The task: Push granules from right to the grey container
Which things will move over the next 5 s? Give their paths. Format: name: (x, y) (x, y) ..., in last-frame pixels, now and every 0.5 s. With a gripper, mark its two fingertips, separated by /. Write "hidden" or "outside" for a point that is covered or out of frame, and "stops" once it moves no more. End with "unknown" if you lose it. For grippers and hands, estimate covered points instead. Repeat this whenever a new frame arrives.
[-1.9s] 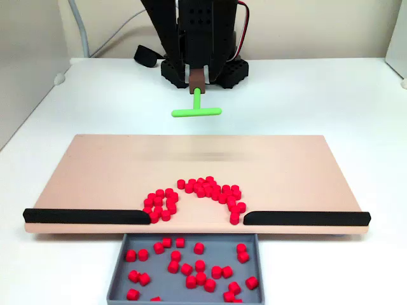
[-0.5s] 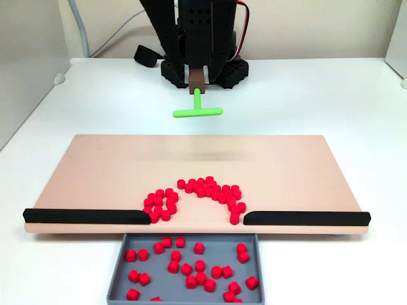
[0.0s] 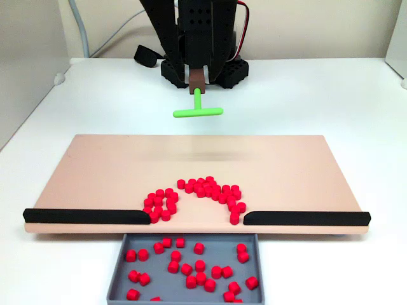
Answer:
green T-shaped pusher with brown handle: (198, 95) (198, 95) (190, 95) (174, 98) (149, 103) (126, 112) (112, 137) (103, 165) (98, 179) (103, 184) (108, 189)
gripper: (186, 76)/(196, 77) (187, 76)/(197, 77) (183, 76)/(193, 76) (157, 76)/(168, 75) (124, 87)/(134, 84) (95, 98)/(103, 93) (68, 125)/(75, 119) (75, 161)/(82, 155) (65, 176)/(72, 169) (67, 185)/(74, 178) (76, 190)/(83, 183)

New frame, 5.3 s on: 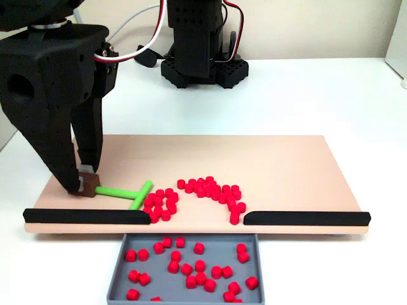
green T-shaped pusher with brown handle: (111, 192) (115, 193) (118, 194) (121, 195) (124, 195) (130, 197) (133, 198) (134, 199) (134, 200) (137, 202) (143, 203)
red granule: (153, 217) (154, 218) (155, 218) (156, 219) (156, 220) (156, 238) (156, 274) stops
red granule: (165, 215) (166, 215) (166, 215) (167, 215) (167, 216) (169, 218) (171, 225) (169, 250) (168, 260) stops
red granule: (148, 212) (150, 212) (152, 212) (155, 212) (157, 213) (161, 214) (165, 216) (166, 217) (166, 217) (168, 220) (173, 226)
red granule: (169, 193) (170, 192) (171, 192) (172, 192) (173, 192) (177, 192) (179, 192) stops
red granule: (158, 212) (160, 211) (162, 210) (163, 210) (166, 210) (170, 212) (173, 214) (174, 215) (176, 215) (178, 216) (182, 218)
red granule: (172, 209) (172, 209) (172, 209) (172, 209) (175, 209) (180, 210) (183, 212) (184, 213) (185, 213) (187, 215) (191, 216)
red granule: (170, 203) (172, 203) (174, 203) (176, 203) (178, 203) (183, 203) (186, 204) (186, 204) (186, 205) (188, 205) (193, 206)
red granule: (174, 197) (174, 197) (174, 197) (174, 197) (175, 197) (180, 197) (184, 198) (186, 198) (188, 198) (191, 198) (196, 199)
red granule: (160, 194) (161, 194) (162, 194) (163, 194) (166, 195) (172, 196) (176, 197) (178, 197) (179, 198) (182, 199) (188, 200)
red granule: (152, 198) (155, 198) (158, 199) (161, 200) (164, 200) (169, 201) (173, 202) (175, 203) (176, 203) (179, 204) (185, 205)
red granule: (158, 201) (161, 202) (164, 202) (167, 203) (169, 204) (175, 205) (178, 206) (179, 207) (180, 208) (183, 209) (188, 210)
red granule: (148, 203) (151, 204) (155, 204) (158, 205) (161, 205) (166, 207) (169, 208) (171, 209) (171, 209) (174, 210) (180, 211)
gripper: (78, 191)/(84, 184) (82, 193)/(88, 186) (83, 193)/(90, 186) (89, 194)/(94, 187) (92, 195)/(98, 187) (95, 195)/(102, 188) (96, 195)/(103, 189) (96, 195)/(103, 188) (98, 196)/(106, 189) (102, 197)/(110, 190) (108, 197)/(116, 190)

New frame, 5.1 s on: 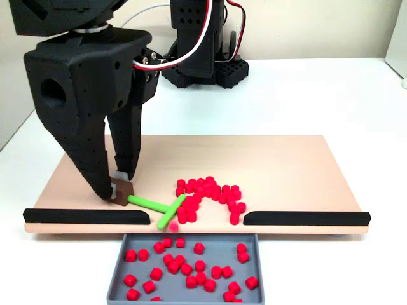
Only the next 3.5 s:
green T-shaped pusher with brown handle: (144, 203) (154, 164) (165, 125) (176, 106) (186, 101) (197, 96) (202, 91) (202, 88)
red granule: (168, 260) (165, 263) (162, 266) stops
red granule: (174, 227) (172, 237) (170, 247) (170, 251) stops
gripper: (111, 197)/(118, 190) (109, 190)/(117, 183) (111, 118)/(122, 115) (169, 82)/(180, 83) (192, 79)/(203, 79) (194, 79)/(205, 79) (193, 72)/(205, 73) (193, 74)/(205, 74)

